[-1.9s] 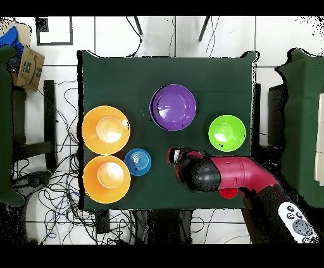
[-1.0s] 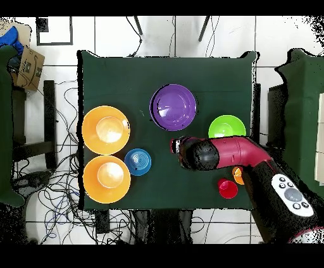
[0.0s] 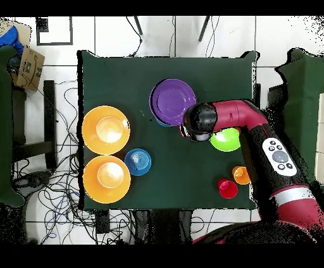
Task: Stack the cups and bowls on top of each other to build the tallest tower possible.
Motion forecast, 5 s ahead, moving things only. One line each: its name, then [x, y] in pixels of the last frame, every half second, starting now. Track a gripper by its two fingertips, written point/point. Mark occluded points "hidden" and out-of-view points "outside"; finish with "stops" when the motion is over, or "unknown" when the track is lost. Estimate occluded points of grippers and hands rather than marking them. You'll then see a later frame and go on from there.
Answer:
purple bowl: [174, 102] [173, 97] [179, 77] [182, 43] hidden hidden hidden hidden hidden hidden hidden
small blue bowl: [168, 114] [168, 113] [169, 108] [168, 101] stops
lime green cup: hidden hidden [171, 99] [171, 92] stops
small green bowl: hidden hidden [174, 87] [178, 79] [178, 79] hidden hidden [179, 79] stops
gripper: [187, 132]/[197, 129] [188, 127]/[197, 123] [184, 123]/[193, 120] [176, 123]/[185, 120] [164, 127]/[173, 124] [145, 120]/[154, 116] [127, 107]/[136, 103] [132, 93]/[141, 90] [143, 77]/[153, 74] [151, 67]/[160, 66] [154, 74]/[163, 73]

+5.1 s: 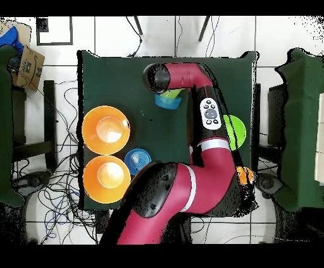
small blue bowl: [168, 101] [167, 101] [163, 100] [162, 100] [162, 100] [162, 101] [164, 104] [167, 108] [170, 111] [171, 112] hidden
lime green cup: [171, 92] [169, 91] [164, 91] [162, 90] [162, 90] [162, 91] [162, 96] [163, 103] [166, 106] [170, 112] hidden
small green bowl: [180, 80] hidden [187, 80] [186, 79] [186, 79] [186, 79] [186, 79] [186, 79] hidden [188, 78] [188, 78]
gripper: [155, 74]/[164, 73] [156, 74]/[165, 73] [157, 73]/[166, 72] [157, 71]/[166, 70] [158, 70]/[167, 70] [161, 75]/[170, 75] [162, 94]/[171, 94] [164, 100]/[173, 100] [168, 107]/[178, 105] [170, 109]/[179, 108] [171, 119]/[181, 119]

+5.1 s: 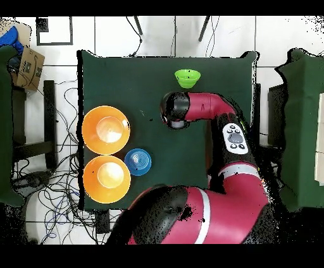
small green bowl: [188, 78] [188, 78] [188, 78] [188, 78] [188, 78] hidden hidden hidden hidden hidden [181, 82]
gripper: [172, 119]/[181, 118] [170, 114]/[180, 114] [162, 106]/[172, 106] [160, 99]/[170, 99] [161, 89]/[171, 89] [165, 85]/[175, 85] [174, 82]/[184, 82] [174, 63]/[184, 63] [166, 67]/[175, 68] [162, 83]/[171, 83] [169, 86]/[178, 86]

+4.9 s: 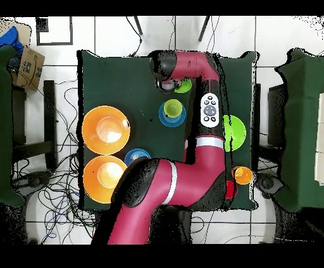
small green bowl: [180, 82] [184, 80] [183, 77] [182, 74] [182, 74] [181, 73] [180, 73] [181, 73] [181, 74] [181, 78] [184, 87]
gripper: [165, 87]/[174, 87] [172, 85]/[181, 85] [172, 81]/[181, 80] [167, 78]/[177, 77] [165, 75]/[174, 75] [163, 74]/[173, 74] [163, 74]/[171, 73] [169, 71]/[170, 71] [171, 73]/[171, 73] [168, 76]/[168, 76] [169, 84]/[169, 84]

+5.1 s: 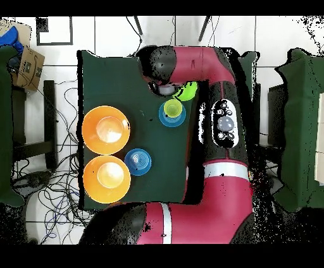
small green bowl: [184, 88] [188, 106] [188, 115] [187, 115] [182, 115] [174, 113] [170, 110] [171, 107] [169, 106] [171, 107] [173, 107]
gripper: [170, 88]/[170, 88] [173, 105]/[173, 105] [174, 114]/[174, 114] [173, 114]/[173, 114] [167, 114]/[167, 114] [159, 113]/[159, 113] [157, 109]/[157, 109] [158, 105]/[158, 105] [160, 105]/[160, 105] [166, 106]/[166, 106] [169, 107]/[169, 107]

